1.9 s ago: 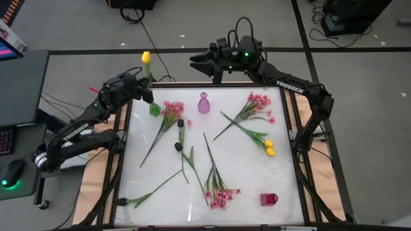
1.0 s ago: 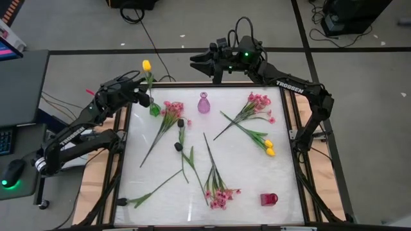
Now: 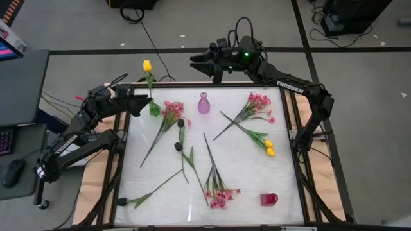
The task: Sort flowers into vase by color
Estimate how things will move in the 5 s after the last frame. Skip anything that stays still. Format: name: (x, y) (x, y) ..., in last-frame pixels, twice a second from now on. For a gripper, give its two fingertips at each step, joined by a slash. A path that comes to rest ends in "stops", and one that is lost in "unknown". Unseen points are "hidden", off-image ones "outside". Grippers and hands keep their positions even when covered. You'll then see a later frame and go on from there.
robot's left gripper: (149, 97)/(152, 100) (157, 112)/(158, 116) (166, 125)/(168, 130) (171, 131)/(172, 136) (171, 139)/(174, 144) (164, 137)/(170, 141) (152, 137)/(159, 142) (149, 139)/(157, 144) (151, 142)/(159, 147) (153, 144)/(158, 147) (154, 146)/(155, 147)

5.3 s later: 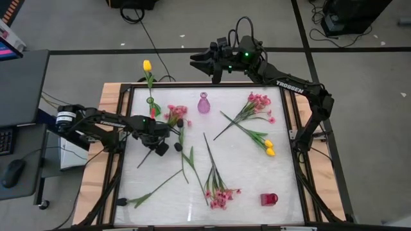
pink flower bunch: (168, 127) (170, 126) (176, 119) (182, 109) (184, 95) (180, 79) (176, 71) (165, 60) (181, 58) (194, 41) (202, 44)
robot's left gripper: (155, 148)/(155, 148) (156, 146)/(157, 146) (162, 142)/(162, 142) (174, 136)/(174, 136) (184, 123)/(184, 123) (187, 114)/(187, 114) (187, 106)/(187, 106) (184, 95)/(184, 96) (189, 88)/(189, 89) (199, 71)/(199, 71) (207, 73)/(207, 73)
robot's right gripper: (190, 63)/(190, 57) (190, 63)/(190, 57) (190, 63)/(190, 57) (190, 63)/(190, 57) (190, 63)/(190, 57) (190, 63)/(190, 57) (193, 63)/(191, 58) (210, 57)/(206, 53) (220, 49)/(217, 46) (225, 53)/(224, 51) (229, 49)/(230, 47)

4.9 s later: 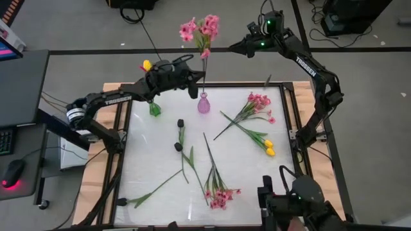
pink flower bunch: (201, 43) (205, 47) (208, 49) (208, 49) (208, 49) (208, 48) (208, 50) (210, 57) (211, 63) (212, 68) (212, 73)
robot's left gripper: (206, 73)/(206, 73) (208, 75)/(208, 75) (207, 77)/(207, 77) (207, 76)/(207, 76) (206, 74)/(206, 75) (207, 74)/(207, 74) (208, 76)/(208, 76) (207, 81)/(207, 82) (207, 82)/(207, 82) (206, 84)/(206, 84) (205, 83)/(207, 85)
robot's right gripper: (228, 49)/(229, 47) (230, 44)/(232, 42) (231, 40)/(235, 38) stops

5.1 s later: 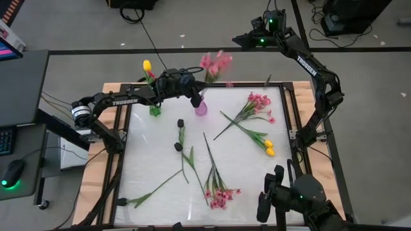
robot's left gripper: (205, 83)/(207, 85) (204, 85)/(206, 88) (201, 83)/(205, 89) (194, 89)/(199, 96) (187, 104)/(192, 109) (179, 125)/(185, 130) (179, 132)/(186, 136) (183, 129)/(191, 131) (173, 125)/(182, 125) (171, 133)/(181, 133) (176, 134)/(185, 135)

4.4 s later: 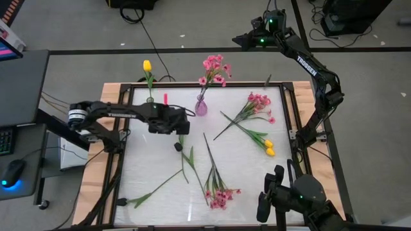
robot's left gripper: (171, 131)/(181, 132) (176, 134)/(185, 134) (176, 135)/(185, 135) (176, 135)/(185, 135) (182, 134)/(191, 134) (179, 135)/(188, 134) (175, 135)/(184, 135) (175, 142)/(184, 141) (175, 144)/(185, 143) (177, 142)/(184, 141) (182, 141)/(182, 141)

